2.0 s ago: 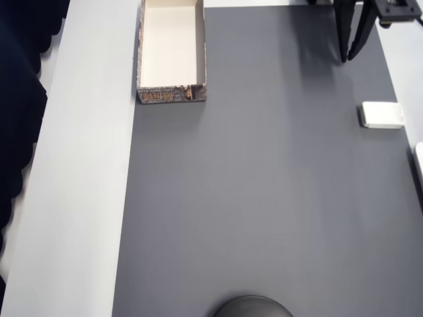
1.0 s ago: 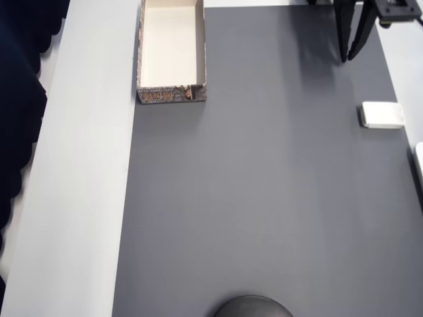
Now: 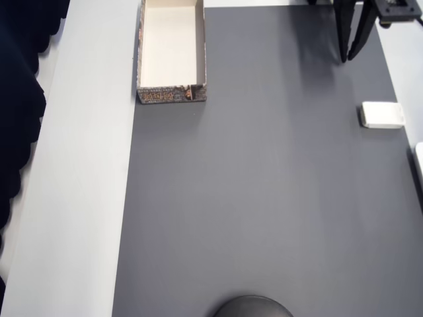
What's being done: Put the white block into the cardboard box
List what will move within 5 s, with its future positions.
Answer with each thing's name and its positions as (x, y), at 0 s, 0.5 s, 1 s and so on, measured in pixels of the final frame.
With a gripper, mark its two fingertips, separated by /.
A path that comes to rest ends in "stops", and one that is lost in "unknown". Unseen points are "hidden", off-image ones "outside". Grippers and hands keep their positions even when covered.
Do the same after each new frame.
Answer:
black robot gripper: (344, 62)/(350, 60) (344, 62)/(350, 60) (346, 60)/(352, 58) (351, 52)/(358, 50) (367, 69)/(373, 67) (385, 103)/(392, 102) (390, 113)/(396, 111) (390, 108)/(393, 106) (395, 116)/(396, 111) (392, 116)/(388, 98) (389, 116)/(378, 75)

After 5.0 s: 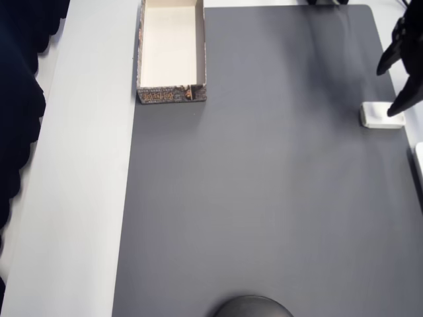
white block: (383, 115) (383, 115) (383, 115) (383, 115) (383, 115) (386, 110) (387, 89) (363, 57) (313, 40) (249, 19) (216, 19)
black robot gripper: (389, 116)/(378, 75) (387, 127)/(376, 85) (384, 134)/(373, 93) (382, 134)/(372, 97) (382, 131)/(375, 102) (384, 123)/(381, 98) (381, 101)/(387, 78) (350, 63)/(370, 48) (298, 40)/(325, 36) (236, 15)/(262, 19) (204, 15)/(228, 19)

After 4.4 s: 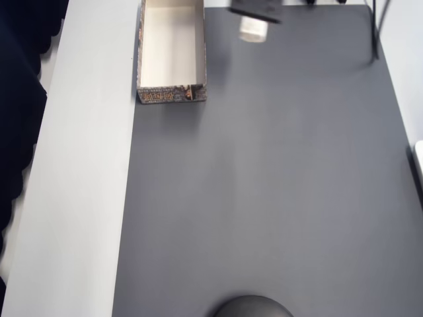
white block: (255, 19) (223, 19) (190, 19) (173, 30) (169, 43) (167, 48) (165, 54) stops
black robot gripper: (242, 15)/(268, 18) (210, 15)/(235, 19) (179, 15)/(202, 19) (162, 27)/(184, 30) (159, 39)/(180, 42) (158, 44)/(179, 46) (157, 46)/(183, 50) (167, 32)/(195, 37) (184, 6)/(211, 12) (260, 7)/(278, 9) (343, 13)/(351, 12)

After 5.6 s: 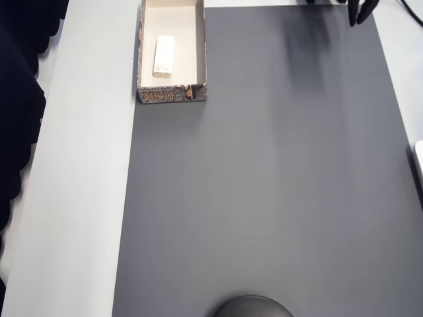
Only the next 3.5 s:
black robot gripper: (352, 26)/(359, 24) (345, 47)/(351, 45) (341, 56)/(347, 53) (339, 59)/(345, 57) stops

